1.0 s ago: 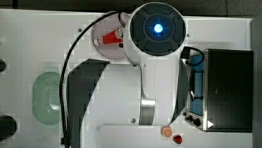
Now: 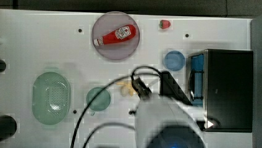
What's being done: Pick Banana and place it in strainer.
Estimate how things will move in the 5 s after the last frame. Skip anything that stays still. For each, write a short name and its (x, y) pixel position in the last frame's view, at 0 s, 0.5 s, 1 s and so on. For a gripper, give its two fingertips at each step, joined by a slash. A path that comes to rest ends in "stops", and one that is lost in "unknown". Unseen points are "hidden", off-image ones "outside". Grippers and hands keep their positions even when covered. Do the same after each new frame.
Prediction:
peeled yellow banana: (127, 87) (127, 87) (127, 87) (127, 87) hidden hidden (129, 90) (119, 92) (77, 99) (36, 106) (34, 111)
gripper: (158, 111)/(141, 87) (141, 106)/(128, 90) (141, 96)/(129, 82) (139, 97)/(129, 84) (132, 93)/(125, 86) (130, 89)/(126, 84) (137, 92)/(133, 86) (144, 93)/(138, 84) (96, 103)/(88, 93) (35, 111)/(31, 102) (31, 114)/(29, 105)

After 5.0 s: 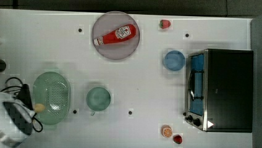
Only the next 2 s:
peeled yellow banana: (34, 111) (50, 106) (56, 106) stops
gripper: (32, 113)/(31, 105) (40, 113)/(39, 94) (32, 106)/(29, 84) (75, 94)/(63, 68) (158, 93)/(146, 67)

